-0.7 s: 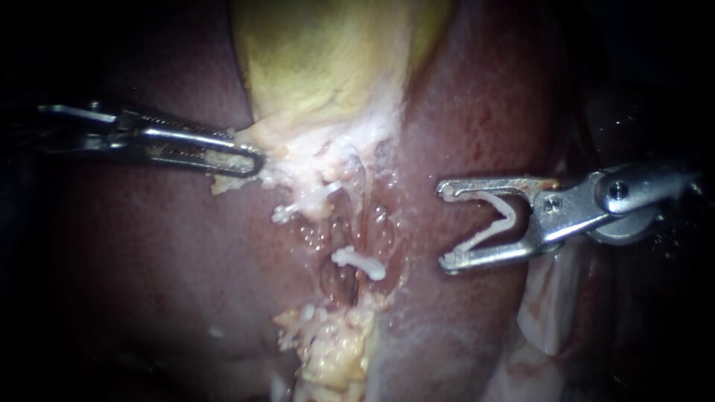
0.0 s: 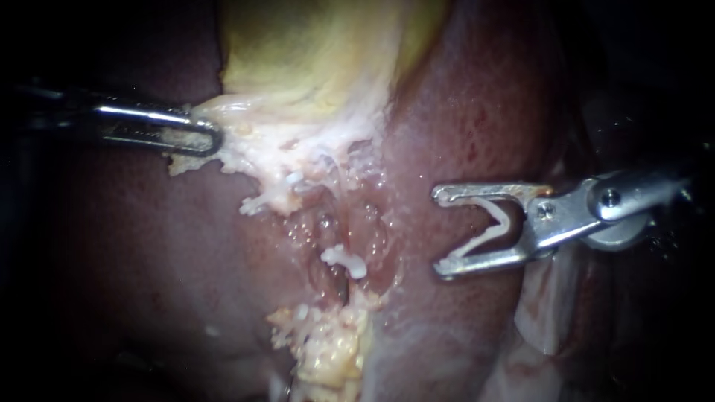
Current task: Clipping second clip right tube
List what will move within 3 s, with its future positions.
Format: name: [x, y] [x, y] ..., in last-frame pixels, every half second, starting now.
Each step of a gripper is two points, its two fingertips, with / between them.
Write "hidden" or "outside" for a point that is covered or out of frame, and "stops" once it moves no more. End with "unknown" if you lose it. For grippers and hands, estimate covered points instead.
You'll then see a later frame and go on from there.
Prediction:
white surgical clip: [476, 229] [420, 236] [381, 236] [355, 242] [351, 253] [347, 265] [344, 274]
right gripper: [433, 194]/[436, 270] [389, 210]/[374, 266] [351, 215]/[337, 263] [325, 226]/[313, 271] [318, 242]/[310, 275] [312, 258]/[306, 279] [306, 271]/[304, 283]

